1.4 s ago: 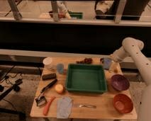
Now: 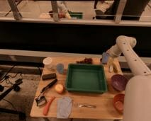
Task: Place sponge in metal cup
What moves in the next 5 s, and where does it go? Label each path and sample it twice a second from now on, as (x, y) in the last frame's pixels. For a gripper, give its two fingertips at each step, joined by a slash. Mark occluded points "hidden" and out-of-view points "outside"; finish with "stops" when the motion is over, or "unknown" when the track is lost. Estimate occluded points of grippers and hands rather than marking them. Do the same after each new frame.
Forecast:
blue sponge: (105, 58) (105, 58) (104, 59) (104, 59) (104, 58) stops
robot's right gripper: (106, 59)/(106, 58) (107, 60)/(107, 58) (105, 60)/(105, 58) (104, 59)/(104, 57) (104, 59)/(104, 57) (105, 60)/(105, 56) (105, 61)/(104, 56) (103, 60)/(103, 56) (104, 60)/(104, 55) (104, 61)/(104, 54) (105, 63)/(104, 51)

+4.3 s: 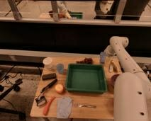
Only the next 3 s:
robot's right gripper: (104, 60)/(104, 55) (105, 63)/(104, 52) stops

